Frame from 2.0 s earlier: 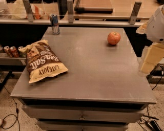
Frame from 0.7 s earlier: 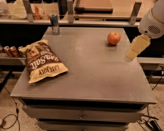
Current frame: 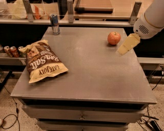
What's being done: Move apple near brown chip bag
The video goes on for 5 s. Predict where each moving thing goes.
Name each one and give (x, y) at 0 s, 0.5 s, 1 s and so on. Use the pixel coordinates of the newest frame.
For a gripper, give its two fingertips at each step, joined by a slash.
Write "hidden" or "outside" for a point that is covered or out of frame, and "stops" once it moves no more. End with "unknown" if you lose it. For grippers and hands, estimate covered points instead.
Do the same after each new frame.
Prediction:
red apple: (114, 38) (114, 38) (114, 38) (114, 38) (114, 38) (114, 38) (114, 38) (113, 39) (113, 39) (113, 38) (111, 35)
robot gripper: (118, 54)/(136, 27) (116, 53)/(134, 27) (113, 49)/(132, 27) (109, 47)/(129, 27) (104, 45)/(122, 27) (99, 44)/(117, 27) (98, 43)/(115, 27) (102, 42)/(114, 31) (107, 41)/(114, 34) (107, 40)/(114, 34) (106, 38)/(113, 31)

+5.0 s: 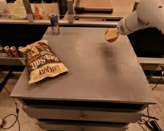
red apple: (111, 35) (104, 34) (92, 37) (89, 38) (88, 40) (80, 46) (74, 50) (72, 50) (70, 50) (70, 50) (69, 50)
robot gripper: (106, 38)/(113, 31) (99, 38)/(105, 29) (88, 41)/(93, 30) (86, 43)/(90, 31) (84, 45)/(89, 34) (77, 52)/(81, 41) (71, 56)/(74, 45) (70, 56)/(72, 45) (68, 56)/(71, 45) (67, 57)/(70, 45) (66, 57)/(69, 44)

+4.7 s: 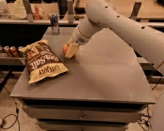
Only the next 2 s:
robot gripper: (67, 57)/(70, 45) (66, 57)/(69, 44) (67, 59)/(71, 40) (70, 61)/(74, 35) (77, 60)/(79, 34)

